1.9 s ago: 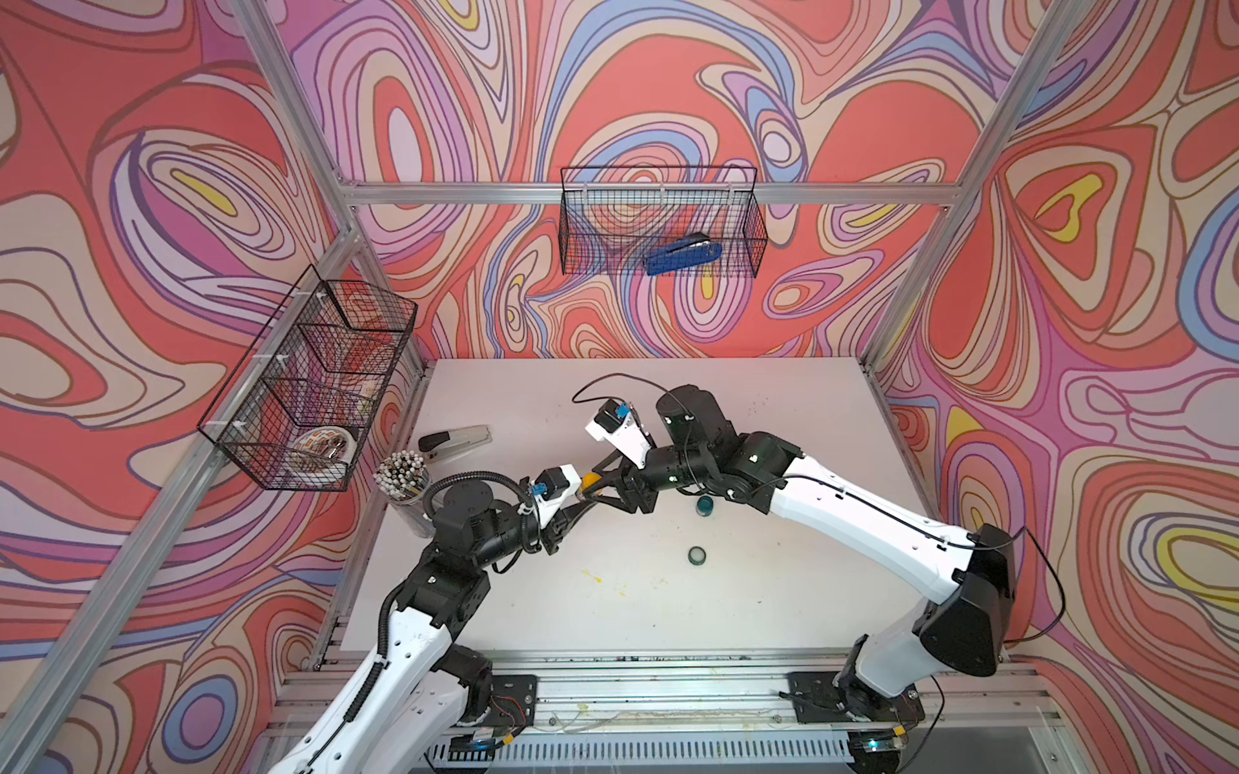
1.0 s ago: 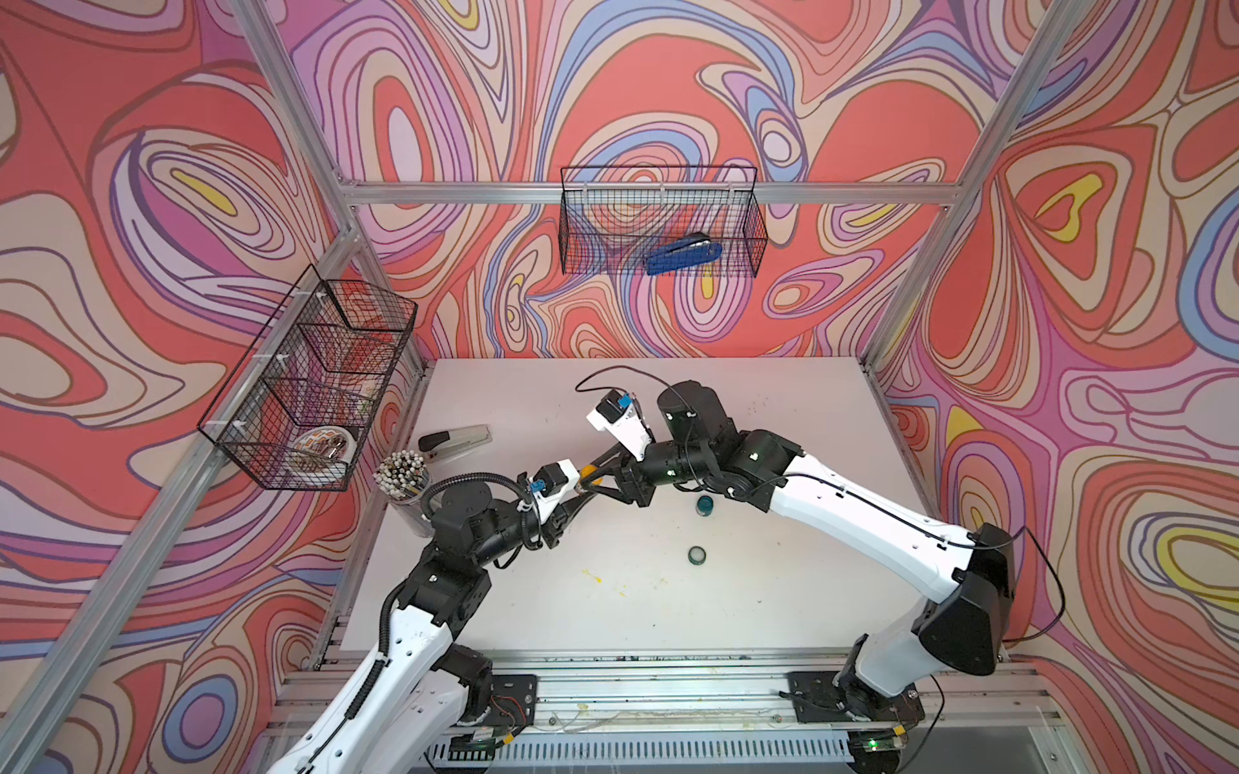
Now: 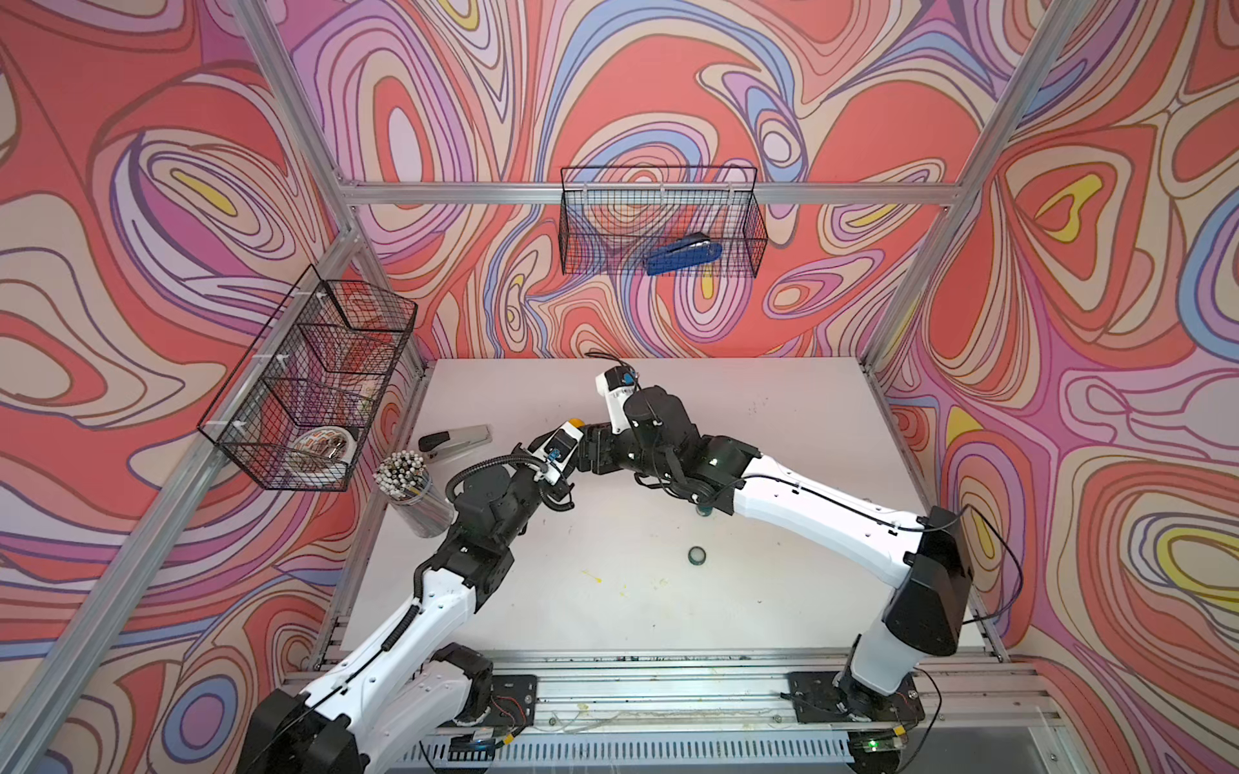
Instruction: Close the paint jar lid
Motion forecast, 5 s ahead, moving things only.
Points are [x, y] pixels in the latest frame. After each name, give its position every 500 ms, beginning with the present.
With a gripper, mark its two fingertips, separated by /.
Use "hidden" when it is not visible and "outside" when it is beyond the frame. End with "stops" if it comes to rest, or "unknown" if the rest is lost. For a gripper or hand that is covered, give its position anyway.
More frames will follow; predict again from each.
orange paint jar: [577, 426] [585, 460] [600, 491] [605, 497] [604, 494] [600, 487] [598, 461] hidden hidden hidden [603, 469]
robot's left gripper: [566, 424]/[581, 435] [568, 446]/[582, 459] [601, 489]/[608, 505] [603, 492]/[610, 508] [603, 491]/[610, 507] [601, 488]/[609, 504] [591, 457]/[601, 472] [582, 424]/[595, 436] [581, 415]/[595, 426] [591, 436]/[604, 450] [601, 473]/[609, 489]
robot's right gripper: [560, 440]/[592, 435] [602, 467]/[633, 452] [590, 486]/[603, 458] [589, 495]/[598, 472] [590, 495]/[598, 475] [593, 495]/[599, 479] [583, 465]/[593, 453] [577, 427]/[592, 425] [575, 426]/[606, 427] [618, 450]/[656, 447] [619, 467]/[647, 441]

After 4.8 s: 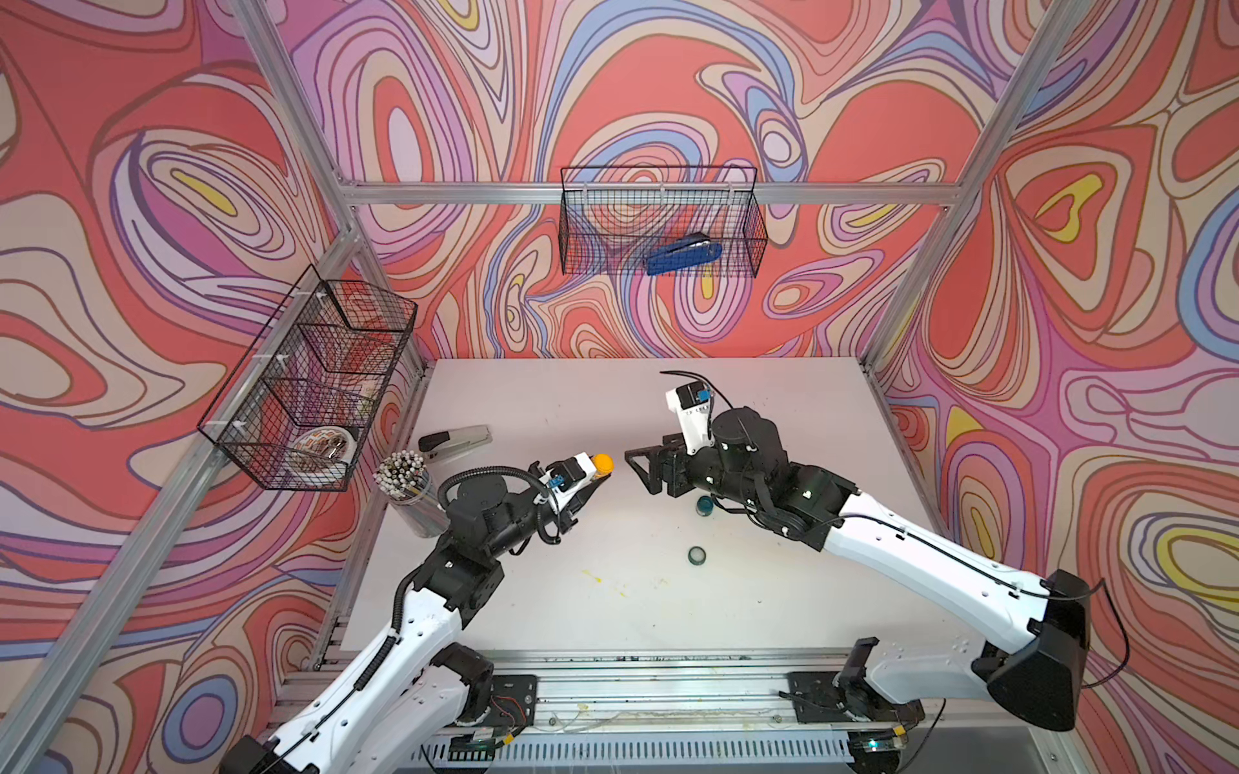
orange paint jar: [602, 464] [604, 475] [606, 484] [606, 482] [604, 475] [602, 462] [602, 433] [592, 411] [589, 412] hidden hidden
robot's left gripper: [597, 458]/[607, 474] [609, 485]/[616, 501] [608, 484]/[615, 501] [607, 484]/[614, 500] [606, 482]/[613, 498] [601, 460]/[610, 475] [598, 427]/[610, 440] [588, 405]/[603, 416] [571, 408]/[620, 441] [535, 446]/[589, 480] [565, 457]/[611, 493]
robot's right gripper: [627, 454]/[662, 441] [603, 480]/[618, 453] [599, 492]/[611, 467] [600, 493]/[611, 469] [601, 491]/[608, 475] [596, 469]/[605, 459] [593, 434]/[607, 432] [586, 411]/[600, 411] [584, 424]/[598, 423] [660, 425]/[676, 424] [701, 444]/[716, 443]

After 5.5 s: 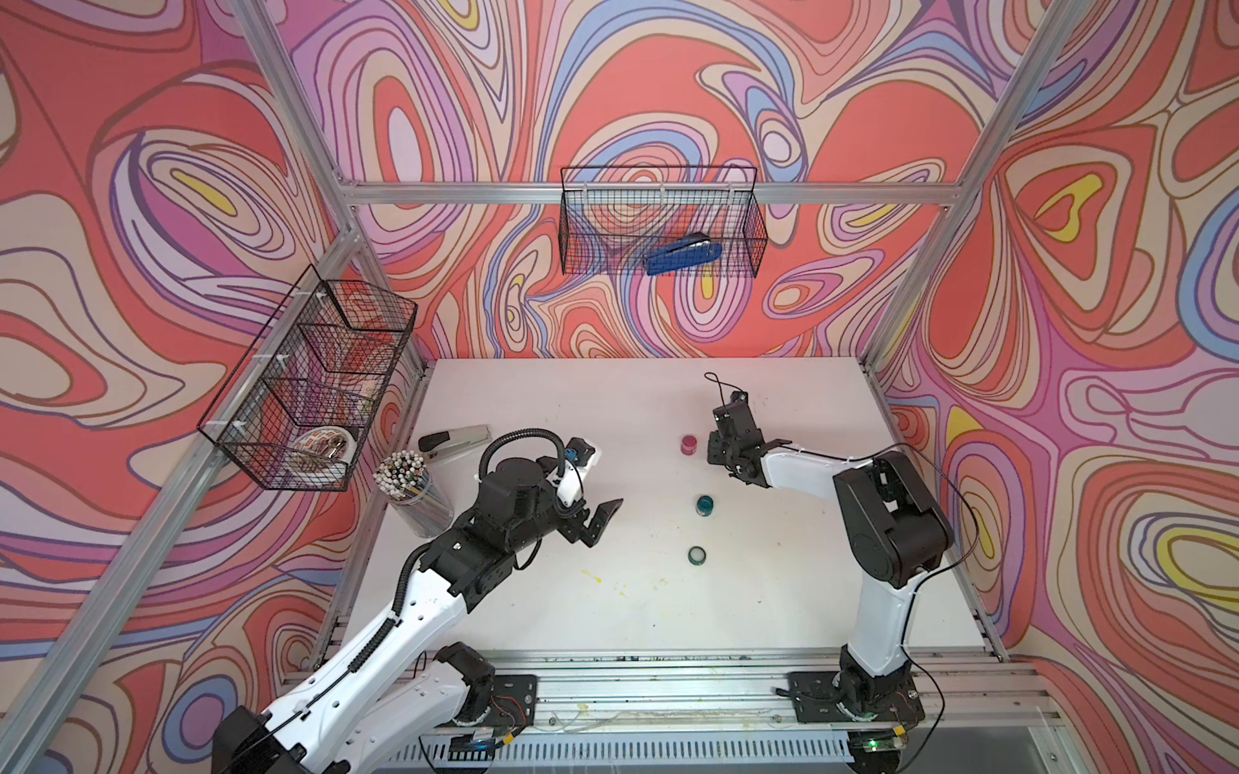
robot's left gripper: [579, 466]/[620, 501] [588, 473]/[626, 510] [590, 475]/[628, 512] [588, 468]/[629, 500] [584, 487]/[620, 522] stops
robot's right gripper: [719, 442]/[733, 444] [716, 440]/[730, 442] [709, 440]/[741, 443] [715, 422]/[761, 424] [702, 481]/[745, 475] [695, 493]/[727, 489] [693, 503]/[721, 500] stops

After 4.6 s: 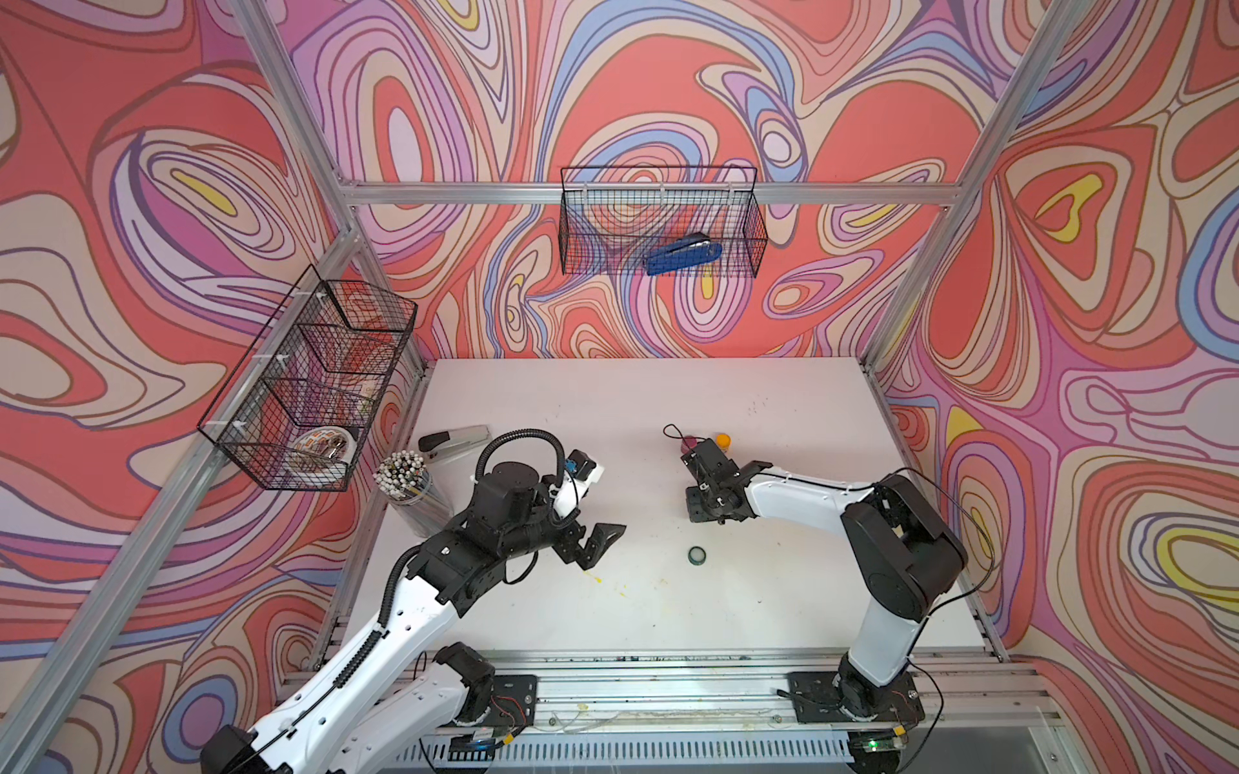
robot's left gripper: [587, 491]/[623, 528] [588, 492]/[624, 528] [588, 492]/[624, 529] [588, 492]/[624, 529] [592, 488]/[627, 522] [608, 491]/[637, 518] [635, 473]/[658, 502] [637, 466]/[657, 491] [641, 468]/[656, 486] stops
robot's right gripper: [695, 507]/[713, 505] [697, 504]/[716, 501] [698, 503]/[716, 501] [698, 505]/[712, 503] [697, 501]/[709, 499] [680, 475]/[691, 473] [655, 469]/[666, 465] [647, 473]/[658, 468] stops

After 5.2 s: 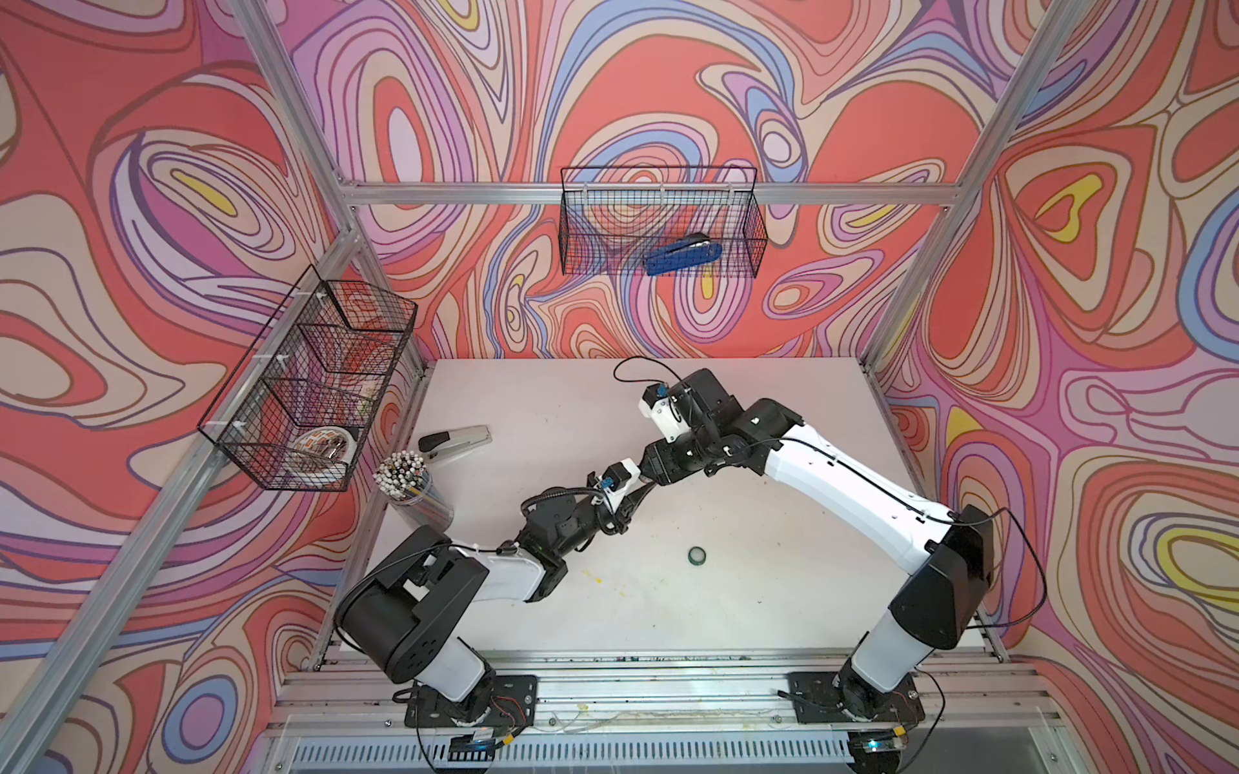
teal paint jar: [647, 476] [645, 470] [622, 481] [600, 493] [589, 497] stops
robot's left gripper: [646, 468]/[657, 480] [642, 470]/[652, 483] [612, 464]/[625, 478] [589, 490]/[602, 504] stops
robot's right gripper: [641, 469]/[660, 461] [660, 461]/[689, 450] [691, 499]/[734, 488] [690, 520]/[735, 509] [688, 553]/[718, 544] [685, 563]/[715, 554] [682, 562]/[711, 553] [674, 554]/[717, 543] [686, 538]/[709, 533] [684, 551]/[708, 545] [687, 555]/[706, 550]

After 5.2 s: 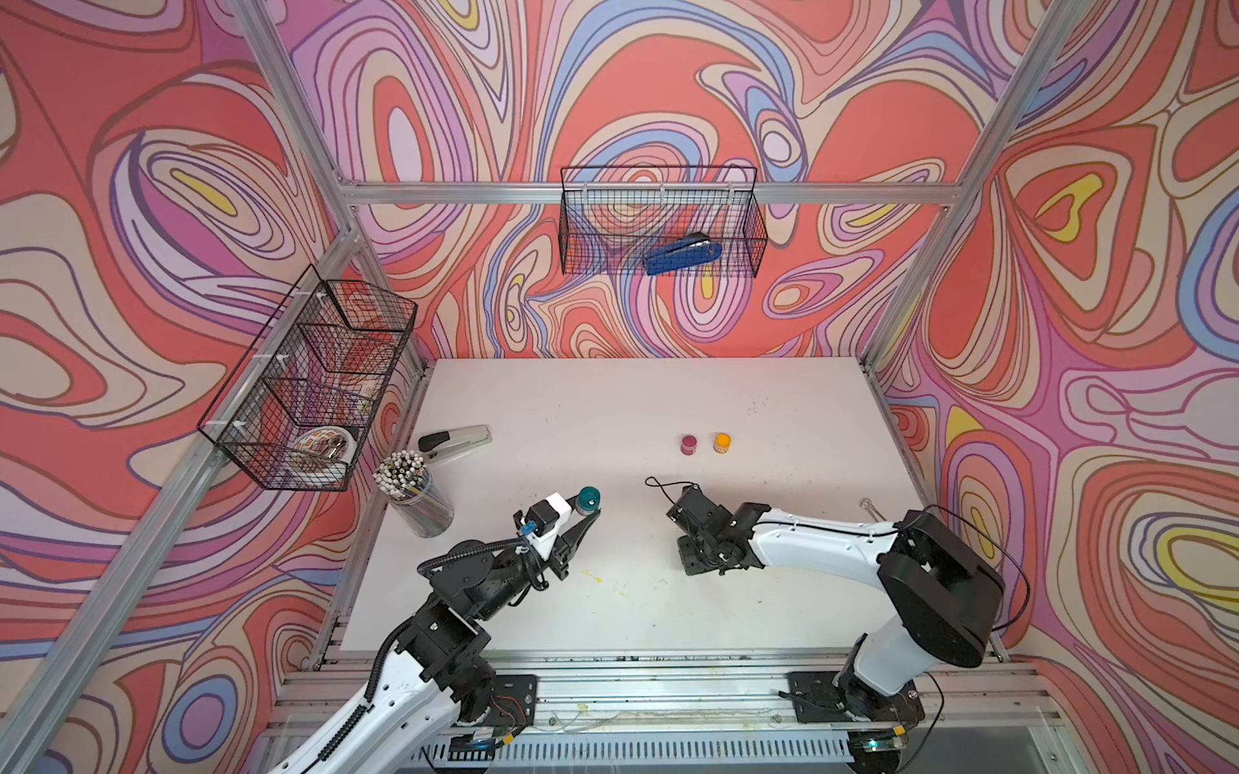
teal paint jar: [589, 497] [589, 497] [592, 496] [607, 500] [620, 500] [623, 497] stops
teal jar lid: hidden hidden hidden [650, 472] [643, 474] [635, 480] stops
robot's left gripper: [585, 496]/[598, 510] [585, 496]/[598, 510] [588, 496]/[601, 509] [607, 501]/[618, 514] [616, 501]/[626, 515] [621, 491]/[631, 506] stops
robot's right gripper: [688, 557]/[706, 552] [690, 557]/[705, 553] [683, 527]/[698, 522] [659, 471]/[672, 465] [642, 476]/[652, 467] [636, 488]/[644, 479] stops

